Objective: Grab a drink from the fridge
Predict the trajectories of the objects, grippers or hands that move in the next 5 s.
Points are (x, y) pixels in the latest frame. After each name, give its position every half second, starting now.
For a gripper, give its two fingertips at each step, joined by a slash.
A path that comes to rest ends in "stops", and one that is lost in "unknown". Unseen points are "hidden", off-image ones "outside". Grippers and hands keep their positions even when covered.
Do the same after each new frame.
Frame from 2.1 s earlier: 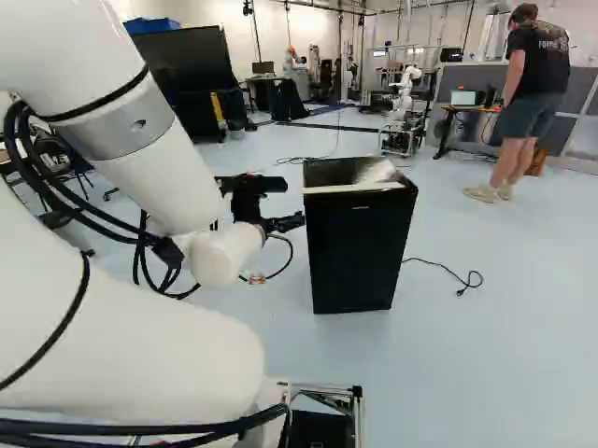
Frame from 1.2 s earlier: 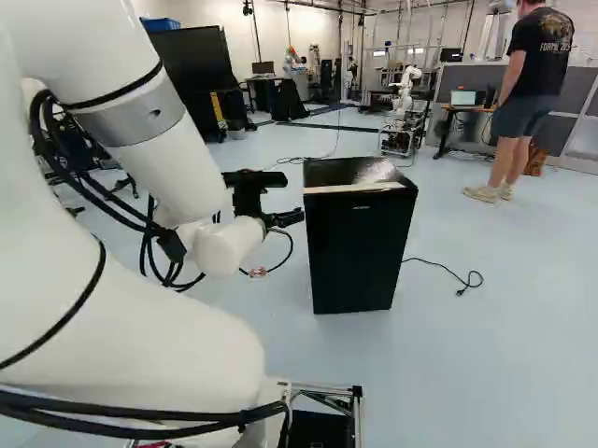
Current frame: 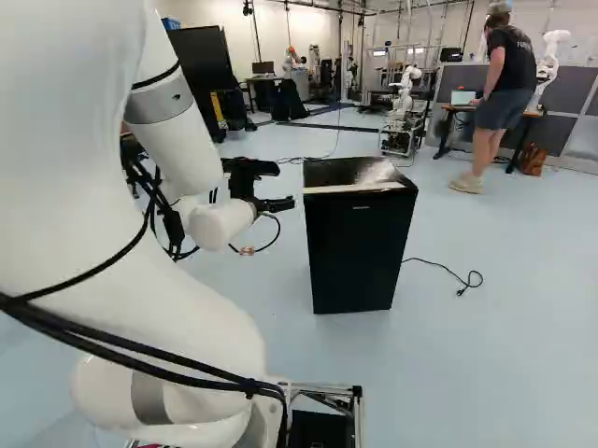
gripper: (247, 189)/(292, 198) (245, 191)/(287, 201) (249, 197)/(288, 206) (263, 200)/(298, 211) (278, 204)/(308, 217) (287, 205)/(314, 220) (289, 203)/(315, 218) (291, 199)/(315, 216) (295, 198)/(318, 215) (299, 198)/(321, 215) (302, 197)/(325, 215)

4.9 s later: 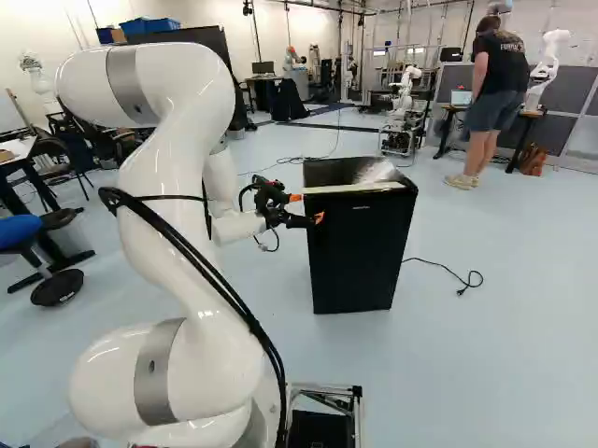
black mini fridge door: (356, 250) (356, 250) (358, 254) (363, 264) (368, 272) (370, 273) (369, 273) (369, 273) (371, 274) (377, 278) (383, 283)
gripper: (302, 197)/(324, 215) (305, 196)/(327, 216) (309, 199)/(332, 220) (320, 211)/(341, 233) (329, 223)/(348, 249) (335, 232)/(354, 262) (336, 232)/(355, 262) (339, 229)/(358, 259) (348, 229)/(365, 260) (370, 232)/(383, 266) (391, 236)/(400, 274)

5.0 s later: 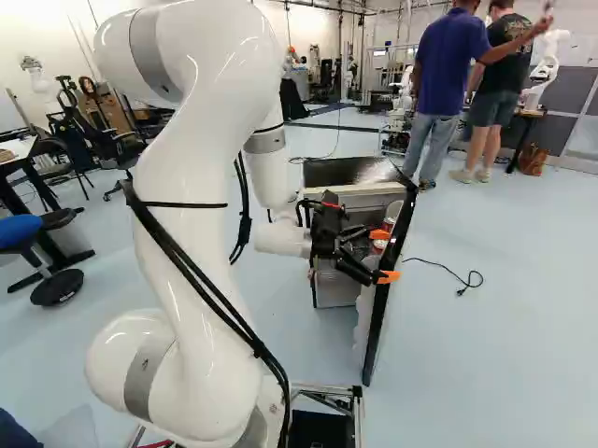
black mini fridge door: (383, 283) (398, 285) (413, 287) (427, 287) (439, 286) stops
gripper: (391, 236)/(400, 274) (416, 241)/(422, 283) (440, 246)/(443, 290) (464, 247)/(463, 293) (485, 248)/(481, 294) (473, 245)/(474, 290) (441, 231)/(459, 272) (409, 219)/(435, 252) (381, 216)/(414, 239) (358, 219)/(394, 234) (342, 223)/(379, 233)

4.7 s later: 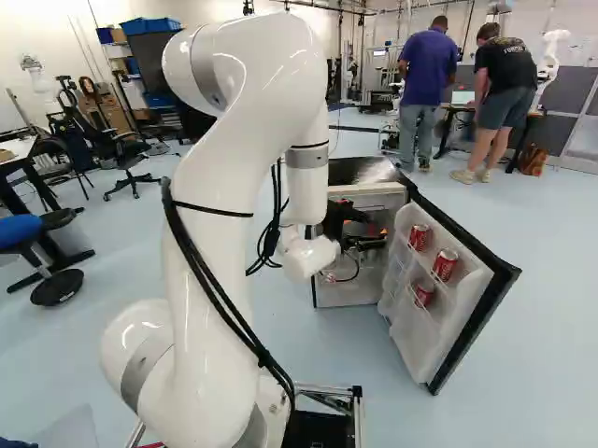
gripper: (349, 220)/(386, 231) (337, 225)/(374, 234) (326, 230)/(362, 237) (325, 235)/(360, 242) (330, 239)/(364, 247) (335, 240)/(367, 249) (338, 241)/(370, 249) (341, 240)/(372, 249) (345, 238)/(375, 246) (349, 235)/(378, 243) (351, 234)/(380, 241)

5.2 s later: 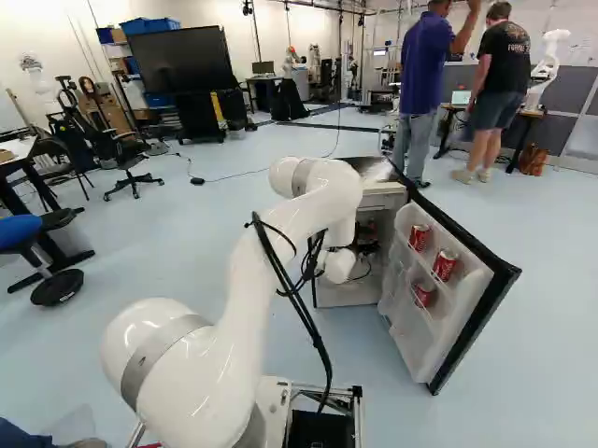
gripper: (352, 233)/(380, 241) (354, 233)/(381, 240) (356, 233)/(382, 239) (358, 234)/(384, 239) (359, 234)/(385, 239) (360, 233)/(385, 237) (360, 231)/(384, 234) stops

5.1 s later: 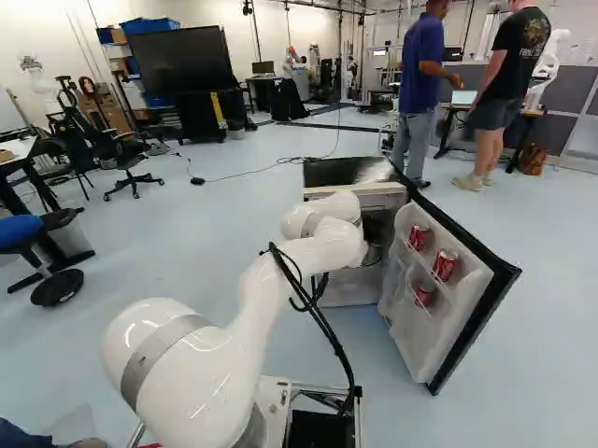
red soda can: hidden hidden hidden (363, 230) (360, 232) (355, 234) (348, 234) (342, 234) (335, 231) (329, 225) (325, 217)
gripper: (364, 230)/(377, 231) (363, 229)/(376, 231) (360, 229)/(373, 231) (355, 230)/(369, 232) (352, 233)/(366, 235) (348, 235)/(363, 237) (340, 235)/(355, 237) (335, 235)/(350, 237) (326, 231)/(343, 233) (320, 226)/(338, 228) (316, 218)/(335, 220)

